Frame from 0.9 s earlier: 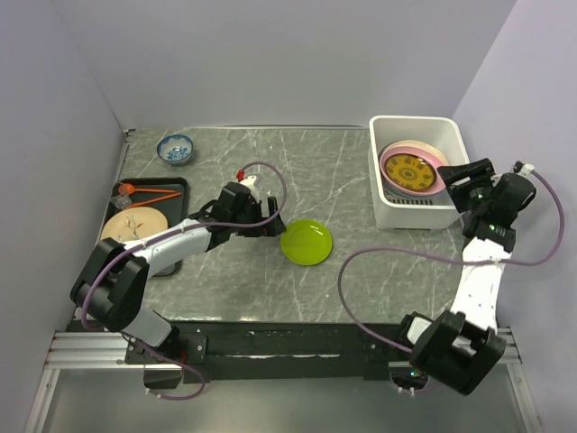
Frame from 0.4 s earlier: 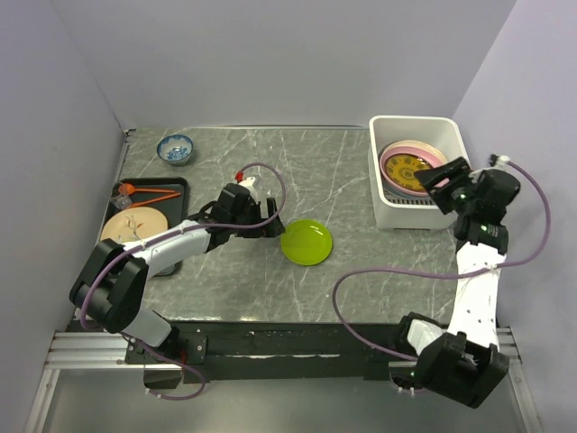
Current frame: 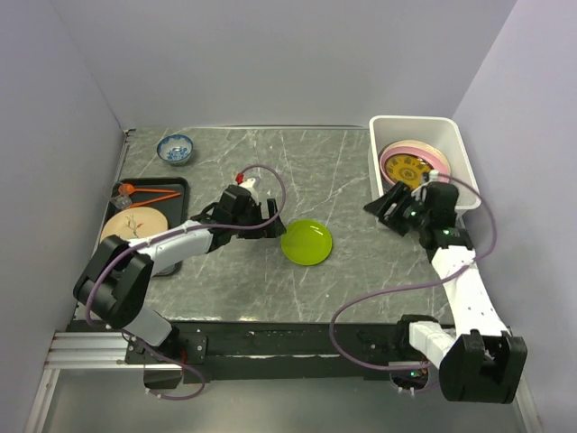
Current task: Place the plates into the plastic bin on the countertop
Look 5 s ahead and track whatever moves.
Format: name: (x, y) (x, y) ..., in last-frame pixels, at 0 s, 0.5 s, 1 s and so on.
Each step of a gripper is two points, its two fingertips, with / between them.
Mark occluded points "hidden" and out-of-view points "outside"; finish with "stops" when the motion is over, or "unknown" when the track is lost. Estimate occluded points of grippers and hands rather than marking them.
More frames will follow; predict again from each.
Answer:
green plate: (306, 242) (306, 242) (306, 242) (306, 242) (306, 242) (304, 241) (301, 240) (299, 240) (300, 238) (309, 221) (326, 200)
robot's left gripper: (259, 231)/(285, 230) (258, 236)/(284, 234) (255, 235)/(280, 233) (254, 235)/(280, 232) (254, 235)/(280, 232) (255, 236)/(280, 233) (254, 236)/(280, 233) (249, 230)/(275, 227) (242, 225)/(267, 219) (246, 229)/(268, 222) (246, 231)/(268, 223)
robot's right gripper: (365, 207)/(379, 218) (332, 225)/(346, 234) (325, 220)/(339, 228) (317, 240)/(332, 248) (322, 253)/(336, 260) (315, 250)/(324, 257) (317, 254)/(317, 254) (317, 254)/(317, 254) (318, 252)/(318, 252) (329, 235)/(329, 235) (344, 218)/(344, 218)

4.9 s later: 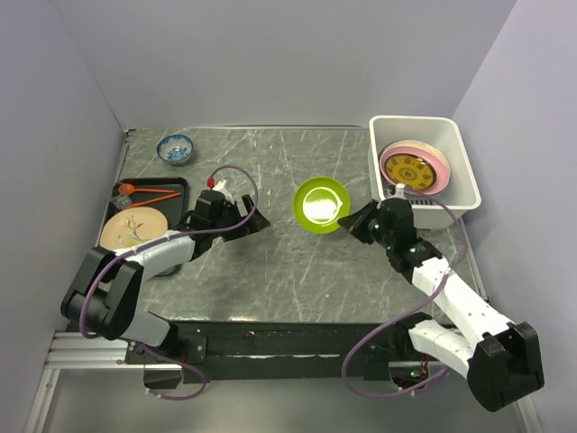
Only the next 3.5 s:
green plate: (321, 205) (363, 158) (392, 158) (410, 159) (414, 165) (411, 172) stops
robot's right gripper: (341, 221)/(341, 221) (381, 178)/(381, 178) (408, 178)/(408, 178) (423, 180)/(423, 180) (425, 187)/(425, 187) (418, 190)/(419, 193) (418, 180)/(428, 198) (424, 173)/(437, 193)

